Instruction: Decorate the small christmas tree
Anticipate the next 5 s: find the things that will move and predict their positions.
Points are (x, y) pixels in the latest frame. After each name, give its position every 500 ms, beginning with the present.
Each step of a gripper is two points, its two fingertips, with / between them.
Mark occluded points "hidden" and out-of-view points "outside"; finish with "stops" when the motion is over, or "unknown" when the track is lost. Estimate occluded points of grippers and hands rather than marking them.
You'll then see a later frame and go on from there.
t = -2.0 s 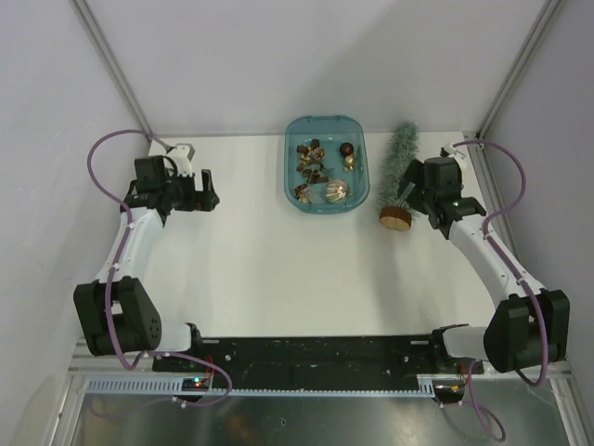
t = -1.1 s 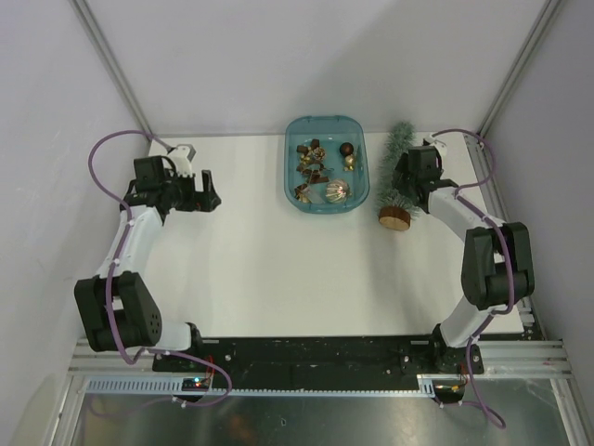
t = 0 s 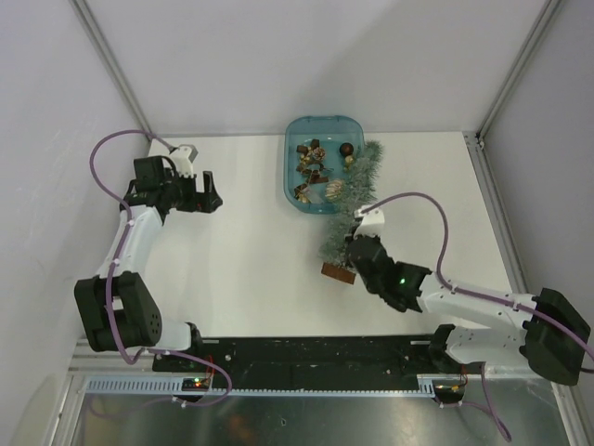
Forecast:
small frosted christmas tree: (351, 216) (327, 204) (326, 206) (326, 209) (326, 213) (325, 218) (320, 239) (315, 261) (316, 265) (319, 235) (317, 245)
robot's right gripper: (350, 238)/(350, 238) (339, 228)/(339, 228) (337, 232)/(337, 232) (322, 232)/(353, 228) (300, 183)/(331, 180) (314, 187)/(316, 187) (313, 192)/(313, 192) (317, 244)/(317, 244) (316, 260)/(316, 260) (319, 236)/(319, 236) (314, 254)/(314, 254)

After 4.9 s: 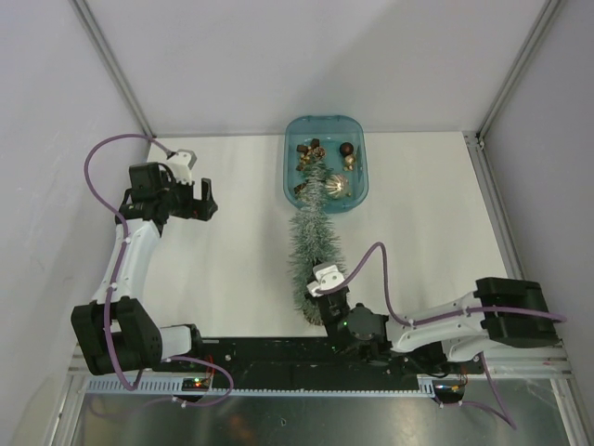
small frosted christmas tree: (316, 248) (321, 234) (320, 229) (320, 236) (323, 241) stops
teal plastic tub of ornaments: (326, 164) (326, 164) (326, 164) (326, 164) (326, 164) (326, 164) (326, 164) (326, 164) (326, 164) (332, 169) (371, 200)
robot's left gripper: (188, 200)/(216, 206) (189, 200)/(217, 206) (190, 201)/(218, 207) (191, 199)/(219, 206) (199, 198)/(227, 207) (234, 162)/(260, 170) (274, 167)/(298, 171) (277, 178)/(297, 182) (285, 183)/(306, 190) (235, 148)/(259, 153) (228, 166)/(252, 171)
robot's right gripper: (314, 256)/(314, 256) (319, 233)/(319, 233) (312, 239)/(313, 239) (309, 258)/(323, 252) (311, 268)/(345, 255) (347, 257)/(388, 242) (405, 191)/(447, 200) (392, 170)/(425, 180) (366, 187)/(394, 195) (365, 190)/(371, 192) (410, 235)/(416, 237)

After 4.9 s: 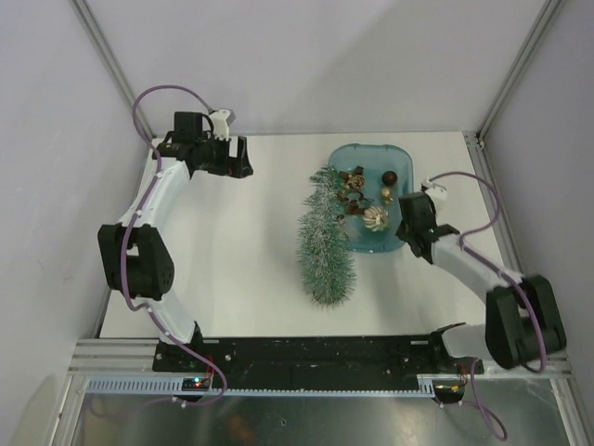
teal plastic tub of ornaments: (369, 198) (386, 215) stops
wire string lights with clear battery box: (352, 228) (365, 244) stops
robot's left gripper: (228, 166)/(252, 171) (227, 168)/(252, 173) (225, 172)/(250, 179) (223, 172)/(248, 179) (221, 173)/(247, 181) (218, 172)/(244, 180) (220, 168)/(246, 177) (244, 165)/(268, 178) (291, 117)/(308, 131) (346, 127)/(350, 148) (367, 130)/(368, 154)
robot's right gripper: (405, 229)/(411, 231) (419, 243)/(442, 259) (394, 205)/(421, 221) (356, 211)/(377, 226) (358, 213)/(371, 224) (369, 212)/(369, 212) (384, 112)/(384, 112) (378, 36)/(378, 36) (347, 31)/(347, 31) (331, 39)/(331, 39) (339, 35)/(339, 35)

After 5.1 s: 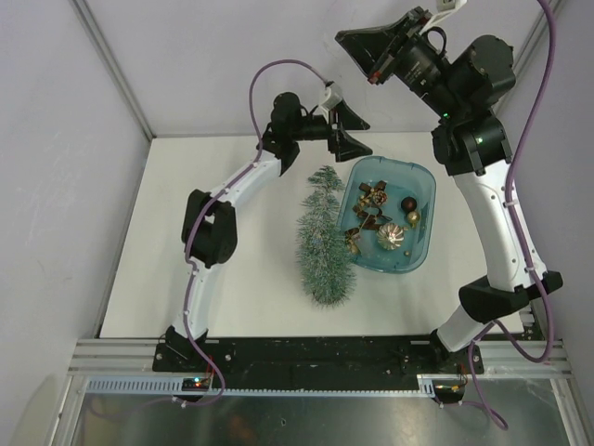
wire string lights with clear battery box: (365, 244) (365, 244) (360, 239) (324, 165) (251, 225) (236, 281) (246, 288) (251, 290) stops
robot's left gripper: (371, 128)/(372, 151) (375, 133)/(375, 133) (334, 100)/(334, 100) (306, 25)/(306, 25) (262, 41)/(262, 41) (256, 164)/(256, 164) (246, 161)/(266, 191) (252, 175)/(269, 206) (272, 189)/(281, 222) (275, 190)/(282, 225) (294, 189)/(300, 227)
robot's right gripper: (340, 33)/(340, 33) (333, 39)/(333, 39) (372, 33)/(372, 33) (386, 60)/(386, 60) (393, 59)/(393, 59) (359, 76)/(359, 76) (380, 74)/(380, 74) (406, 106)/(406, 106) (462, 134)/(462, 134) (515, 169)/(515, 169) outside

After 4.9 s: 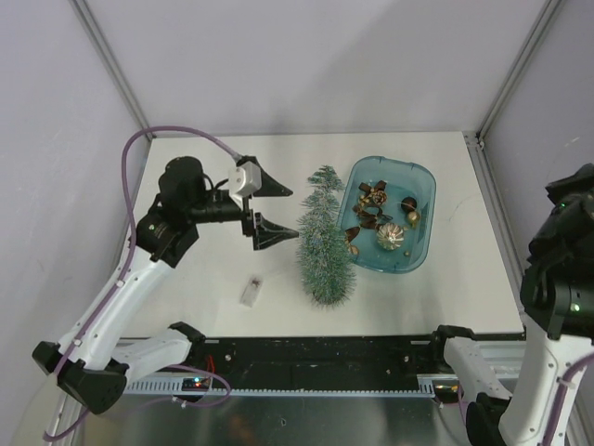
wire string lights with clear battery box: (251, 291) (251, 292) (251, 292) (409, 289) (466, 295) (469, 295) (429, 285) (311, 286) (256, 287) stops
robot's left gripper: (294, 194)/(299, 232) (319, 187)/(314, 238) (384, 260)/(369, 310) (401, 252)/(399, 296) (420, 276)/(413, 315) (390, 333)/(388, 338) (346, 348)/(346, 348) (304, 323)/(304, 323) (292, 302)/(292, 302) (284, 288)/(284, 288) (264, 243)/(264, 243)
robot's right gripper: (592, 165)/(592, 165) (565, 232)/(565, 232) (493, 277)/(493, 277) (504, 312)/(504, 312) (522, 320)/(522, 320) (532, 275)/(532, 275) (506, 226)/(506, 226) (438, 169)/(438, 169) (399, 135)/(399, 135) (360, 111)/(360, 111) (348, 101)/(348, 101)

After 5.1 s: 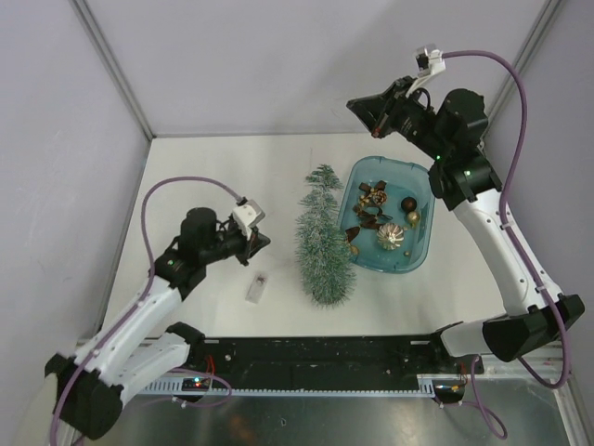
robot's left gripper: (270, 240)/(270, 240) (284, 210)/(296, 225) (289, 197)/(308, 222) (255, 193)/(278, 214) (266, 192)/(281, 222) (278, 206)/(281, 242) (301, 216)/(294, 255) (327, 183)/(324, 223) (357, 191)/(356, 233) (374, 216)/(374, 223) (347, 231)/(347, 231)
robot's right gripper: (350, 102)/(350, 102) (388, 106)/(388, 106) (434, 118)/(434, 118) (465, 149)/(465, 149) (473, 219)/(473, 219) (417, 259)/(417, 259) (417, 237)/(417, 237) (415, 230)/(415, 230) (409, 205)/(409, 205) (406, 211)/(406, 211) (369, 178)/(369, 178)

